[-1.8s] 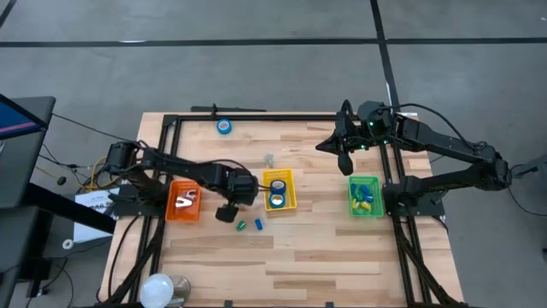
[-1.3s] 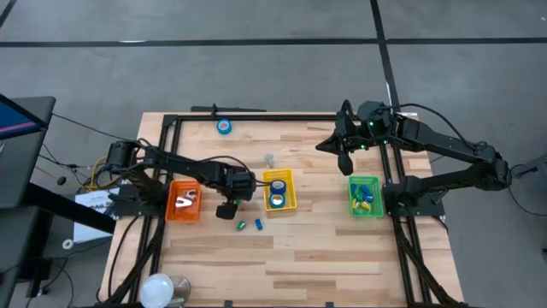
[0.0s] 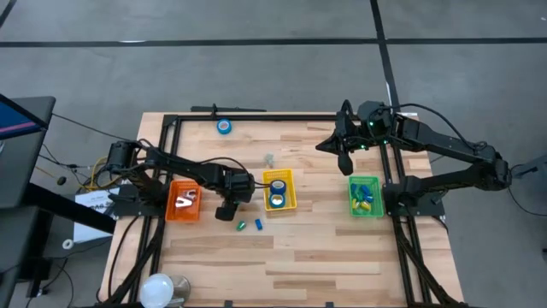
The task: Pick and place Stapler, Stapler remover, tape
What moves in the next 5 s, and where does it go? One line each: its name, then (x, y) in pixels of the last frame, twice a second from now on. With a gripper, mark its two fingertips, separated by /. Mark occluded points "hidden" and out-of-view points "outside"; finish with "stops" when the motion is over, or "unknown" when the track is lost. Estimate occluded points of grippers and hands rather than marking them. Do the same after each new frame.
green mini stapler: hidden hidden hidden (252, 176) (265, 152) (278, 137) (284, 137) (289, 139) (292, 140) stops
robot's left gripper: (241, 195)/(237, 205) (241, 195)/(238, 205) (247, 186)/(245, 197) (252, 175)/(250, 186) (269, 146)/(269, 159) (278, 127)/(279, 141) (293, 135)/(293, 148) stops
robot's right gripper: (316, 148)/(316, 148) (316, 148)/(316, 148) (316, 148)/(316, 148) (316, 148)/(316, 148) (315, 146)/(315, 146) (312, 134)/(312, 132) (301, 146)/(302, 139) (288, 144)/(286, 137) stops

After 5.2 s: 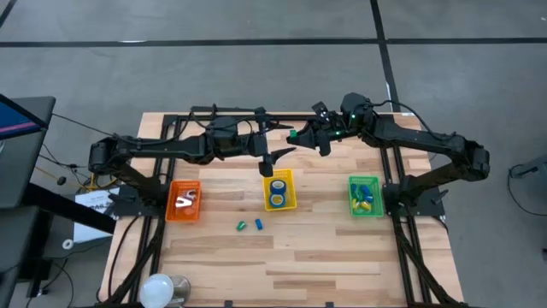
green mini stapler: (293, 136) (303, 129) (326, 148) (349, 168) hidden hidden hidden (357, 194) stops
robot's left gripper: (293, 128)/(295, 147) (277, 109)/(283, 133) (269, 102)/(277, 125) (268, 101)/(276, 123) (269, 104)/(277, 126) (268, 106)/(277, 127) (267, 111)/(275, 131) (259, 125)/(266, 142) (246, 132)/(256, 138) (255, 146)/(265, 150) (257, 154)/(268, 157)
robot's right gripper: (287, 141)/(287, 139) (296, 135)/(295, 133) (320, 149)/(320, 146) (349, 174)/(350, 171) (363, 188)/(364, 185) (363, 196)/(365, 190) (355, 193)/(359, 180) (331, 173)/(335, 160) (325, 170)/(330, 158) (320, 167)/(325, 155) (318, 166)/(324, 154)

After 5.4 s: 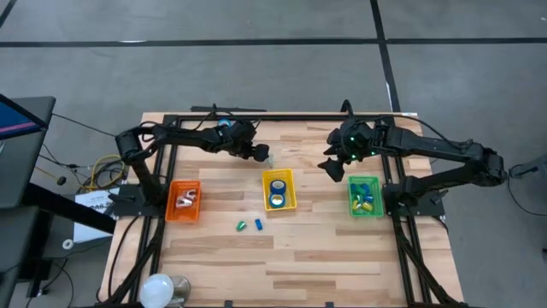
grey staple remover: (269, 161) (269, 161) (269, 161) (269, 161) (269, 161) (268, 159) (262, 153) (249, 159) (232, 179) (221, 198) (197, 203)
robot's left gripper: (259, 155)/(269, 157) (262, 155)/(269, 156) (264, 158)/(270, 159) (267, 157)/(270, 158) (268, 158)/(269, 158) (269, 159)/(269, 159) (262, 150)/(262, 150) (249, 154)/(249, 154) (231, 180)/(231, 180) (221, 201)/(221, 201) (195, 208)/(195, 208)

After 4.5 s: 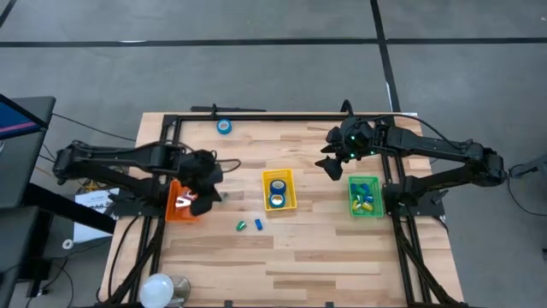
grey staple remover: (221, 198) (197, 203) (187, 202) (185, 206) (184, 210) hidden (184, 210) stops
robot's left gripper: (221, 201)/(221, 201) (195, 208)/(195, 208) (178, 205)/(178, 205) (177, 200)/(177, 200) (179, 196)/(181, 204) (210, 198)/(211, 207) (225, 203)/(227, 212) (239, 203)/(241, 212) (241, 209)/(245, 216) (239, 209)/(249, 217) (234, 215)/(245, 226)

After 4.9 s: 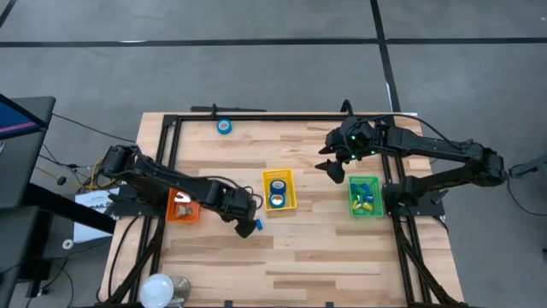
green mini stapler: hidden (241, 226) hidden hidden hidden hidden (284, 168) (284, 163) stops
robot's left gripper: (233, 215)/(244, 226) (236, 221)/(245, 231) (237, 224)/(244, 231) (239, 225)/(243, 229) (244, 219)/(247, 222) (274, 184)/(275, 187) (284, 168)/(284, 172) (285, 162)/(285, 166) stops
robot's right gripper: (315, 167)/(319, 154) (315, 167)/(319, 154) (315, 167)/(319, 154) (315, 167)/(319, 154) (312, 170)/(314, 156) (311, 172)/(310, 156) (305, 167)/(305, 157) (301, 164)/(302, 158) (290, 163)/(290, 157) (283, 162)/(284, 157) (281, 164)/(281, 159)

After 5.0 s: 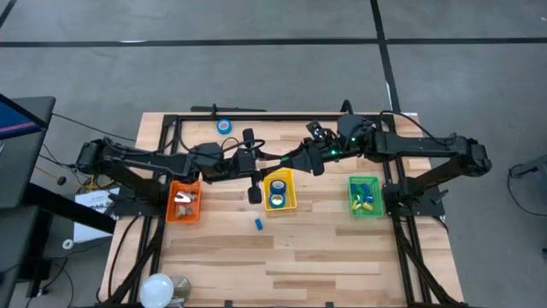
green mini stapler: (285, 160) (285, 160) (285, 160) (285, 159) (290, 155) (307, 148) (330, 154) (354, 163) (371, 174) (375, 182) (370, 188)
robot's left gripper: (285, 159)/(286, 164) (285, 159)/(286, 164) (285, 159)/(286, 165) (284, 152)/(286, 168) (273, 151)/(275, 171) (245, 132)/(248, 151) stops
robot's right gripper: (281, 164)/(281, 159) (281, 164)/(281, 160) (281, 165)/(281, 161) (281, 165)/(281, 162) (286, 158)/(285, 155) (303, 151)/(301, 146) (328, 163)/(326, 155) (351, 169)/(349, 161) (372, 180)/(371, 170) (373, 187)/(374, 179) (373, 195)/(375, 186)

